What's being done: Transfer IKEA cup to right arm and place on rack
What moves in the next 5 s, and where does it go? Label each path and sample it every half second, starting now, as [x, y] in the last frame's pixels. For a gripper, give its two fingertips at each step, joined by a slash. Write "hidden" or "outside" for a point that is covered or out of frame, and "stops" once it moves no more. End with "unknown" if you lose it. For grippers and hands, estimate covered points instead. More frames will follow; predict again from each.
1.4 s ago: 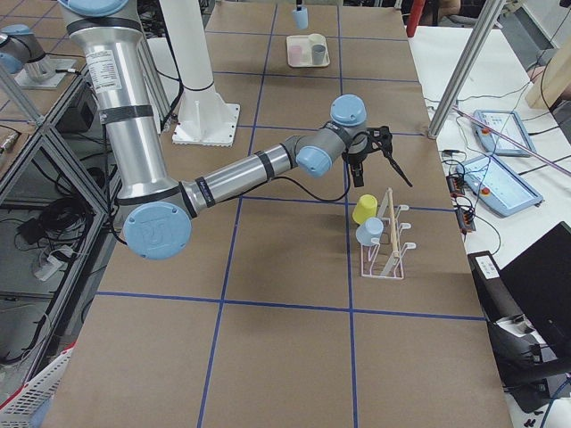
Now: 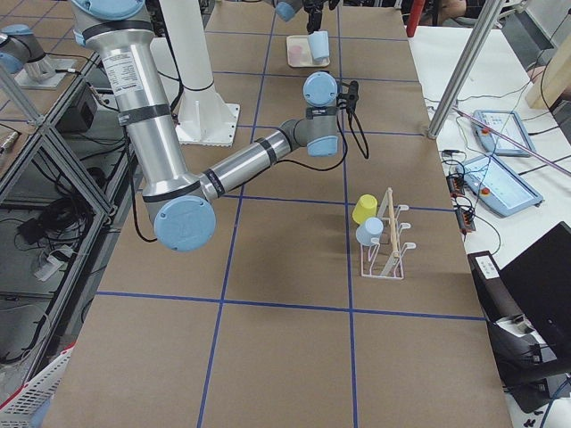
light blue cup: [319, 45] [317, 43] [315, 41] [312, 39] [306, 35] [302, 33] [300, 33] [299, 33] [306, 39] [322, 54] [338, 69]
robot's left gripper: [314, 44]/[315, 43] [307, 50]/[308, 50] [308, 48]/[308, 48] [305, 46]/[305, 45] [300, 43]/[301, 43] [297, 42]/[298, 42] [295, 44]/[296, 43] [295, 44]/[296, 43] [297, 46]/[304, 35] [315, 46]/[326, 24] [334, 45]/[343, 27]
robot's right gripper: [324, 85]/[321, 112] [318, 65]/[315, 92] [314, 43]/[308, 70] [310, 34]/[304, 60] [308, 32]/[302, 58] [310, 31]/[303, 57] [310, 29]/[302, 55] [309, 30]/[302, 53] [308, 33]/[303, 51] [315, 42]/[309, 60] [341, 62]/[335, 80]

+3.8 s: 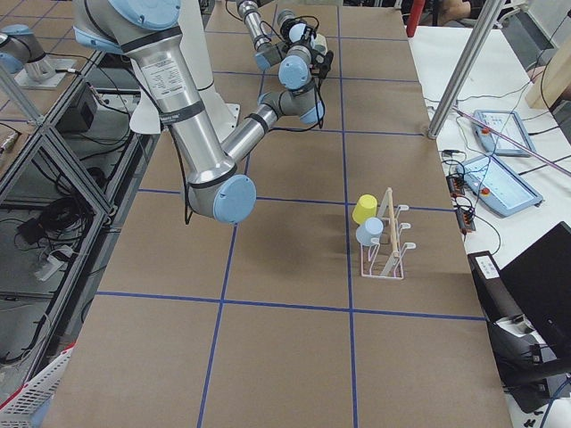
light blue cup: [299, 33] [315, 48] [331, 63] [347, 90] [359, 132] [364, 179] [369, 227] [371, 237] [372, 239] [373, 242] [372, 246]
robot's left gripper: [297, 45]/[299, 41] [305, 47]/[317, 25] [327, 45]/[338, 25] [341, 45]/[348, 33] [351, 36]/[354, 33] [351, 30]/[351, 33] [346, 26]/[345, 29] stops
robot's right gripper: [308, 32]/[303, 50] [310, 36]/[304, 54] [330, 52]/[324, 70] [351, 83]/[346, 102] [369, 124]/[367, 145] [372, 178]/[374, 199] [373, 217]/[375, 238] [379, 227]/[381, 247] [380, 228]/[383, 248] [379, 231]/[381, 251] [377, 232]/[379, 251]

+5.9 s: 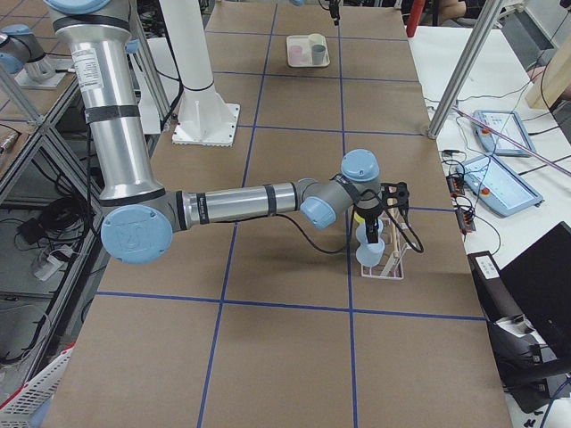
cream white cup: [316, 43] [316, 43] [316, 43] [316, 43] [318, 39] [322, 27] [327, 15] [324, 28] [319, 48] [308, 48] [299, 44]
robot's left gripper: [337, 21]/[336, 27] [322, 20]/[321, 27] [319, 26]/[317, 33] [315, 33]/[313, 39] [311, 39]/[311, 40] [317, 21]/[317, 21] [324, 11]/[324, 11] [333, 25]/[333, 25] [319, 50]/[319, 50] [303, 58]/[303, 57] [297, 54]/[297, 53]
robot's right gripper: [373, 214]/[375, 240] [370, 204]/[370, 229] [368, 199]/[368, 224] [366, 198]/[367, 223] [365, 198]/[366, 223] [366, 185]/[367, 210] [354, 145]/[352, 170] [338, 113]/[334, 138] [325, 89]/[320, 115] [317, 66]/[312, 92] [312, 47]/[306, 72]

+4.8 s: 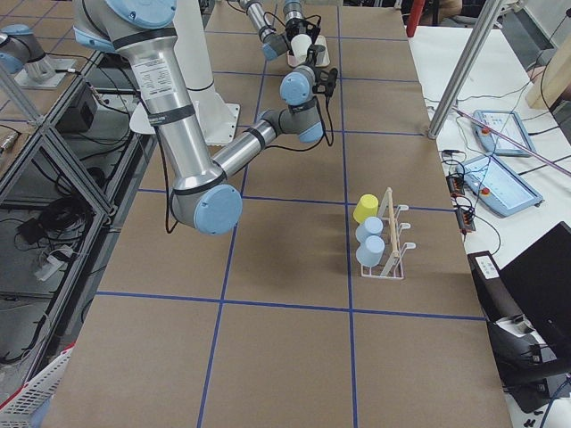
cream white cup: [302, 45] [296, 42] [295, 42] [294, 42] [294, 42] [308, 51] [322, 60] [335, 68] [365, 107] [396, 142] [425, 167]
robot's left gripper: [298, 55]/[299, 55] [294, 53]/[294, 52] [291, 52]/[291, 52] [291, 54]/[291, 53] [291, 54]/[292, 53] [289, 59]/[296, 45] [299, 57]/[308, 36] [327, 41]/[335, 22] [345, 31]/[349, 19] [354, 28]/[356, 23] [361, 19]/[362, 20]
robot's right gripper: [315, 53]/[310, 79] [308, 41]/[303, 66] [305, 39]/[299, 63] [303, 37]/[297, 61] [302, 38]/[297, 58] [302, 39]/[297, 57] [312, 39]/[308, 57] [339, 59]/[335, 78] [368, 95]/[367, 115] [397, 129]/[398, 147] [430, 152]/[433, 170]

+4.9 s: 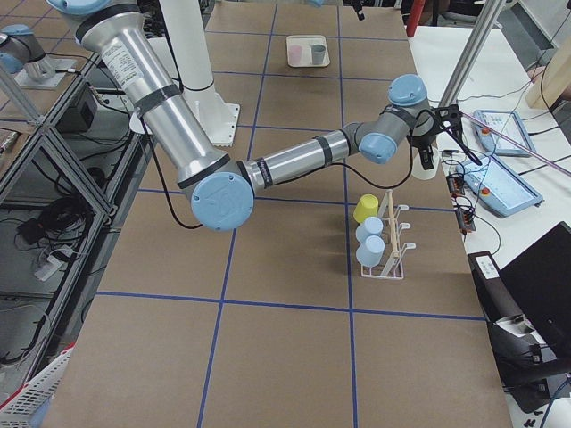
cream white cup: [426, 164] [422, 183] [418, 198] [411, 205] [408, 211] [404, 217] stops
grey cup: [319, 54] [319, 54] [319, 54] [319, 54] [319, 54] [319, 54] [319, 54] [319, 54] [319, 52] [319, 50] [323, 43]
robot's left gripper: [360, 20]/[362, 21] [362, 17]/[363, 19] [362, 16]/[362, 19] [360, 16]/[361, 19] [357, 18]/[358, 21] [352, 24]/[353, 28] [340, 31]/[341, 36] [322, 38]/[322, 43] [315, 46]/[315, 51] [316, 48]/[316, 48] [320, 36]/[320, 36]
robot's right gripper: [427, 149]/[430, 167] [428, 170]/[431, 187] [422, 183]/[425, 200] [414, 189]/[416, 207] [408, 192]/[410, 210] [406, 187]/[409, 211] [407, 181]/[410, 205] [405, 175]/[408, 199] [405, 172]/[408, 196] [404, 171]/[407, 195] [400, 156]/[400, 180]

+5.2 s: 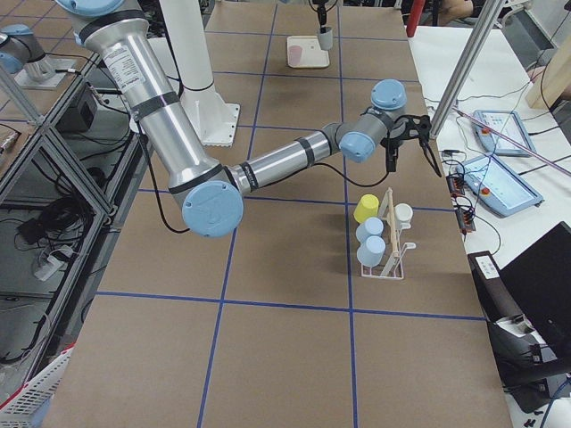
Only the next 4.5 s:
grey cup: [325, 38] hidden hidden hidden [309, 47] [304, 46] [300, 45] stops
robot's left gripper: [322, 34]/[322, 34] [320, 46]/[320, 46] [309, 64]/[309, 64] [310, 63]/[310, 62] [305, 57]/[306, 57] [301, 57]/[301, 56] [297, 58]/[297, 57] stops
robot's right gripper: [394, 145]/[392, 169] [364, 107]/[359, 131] [335, 78]/[329, 102] [323, 55]/[317, 81] [322, 51]/[314, 76] [320, 47]/[311, 72] [318, 45]/[309, 69] [317, 43]/[308, 67] stops

